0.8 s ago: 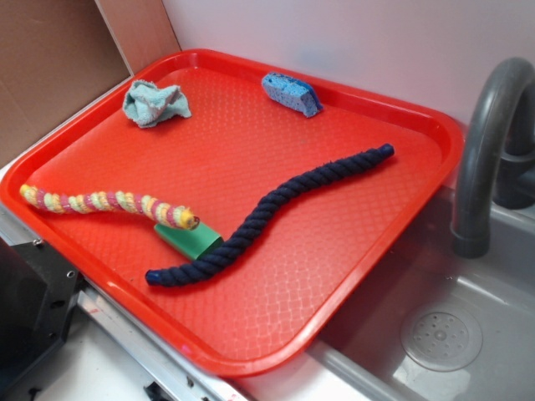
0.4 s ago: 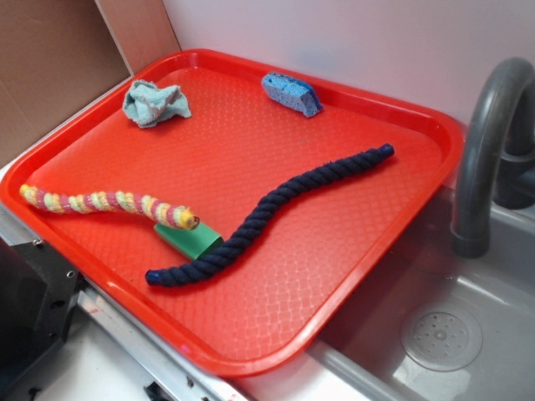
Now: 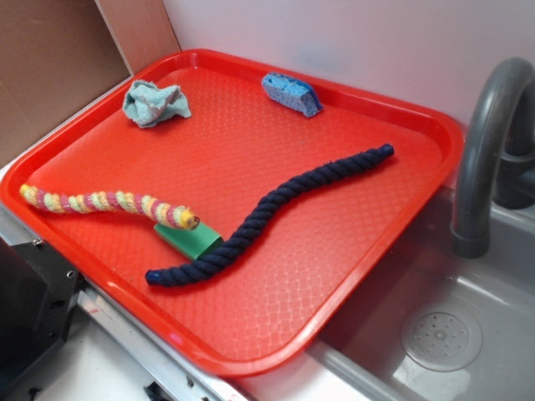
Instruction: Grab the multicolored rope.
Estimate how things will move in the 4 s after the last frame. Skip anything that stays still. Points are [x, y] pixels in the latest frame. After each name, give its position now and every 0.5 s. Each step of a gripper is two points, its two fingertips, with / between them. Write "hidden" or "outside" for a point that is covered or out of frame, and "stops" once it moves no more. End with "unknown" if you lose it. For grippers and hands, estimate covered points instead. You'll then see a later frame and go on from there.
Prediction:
multicolored rope: [111, 202] [111, 202] [111, 202] [111, 202] [111, 202] [112, 201] [122, 192] [132, 182] [100, 101]
robot's right gripper: outside [59, 68]/[45, 117] [102, 108]/[86, 159] [135, 128]/[116, 177] [140, 151]/[114, 200] [151, 179]/[124, 227] [155, 191]/[135, 225] [136, 195]/[125, 216] [108, 90]/[108, 108]

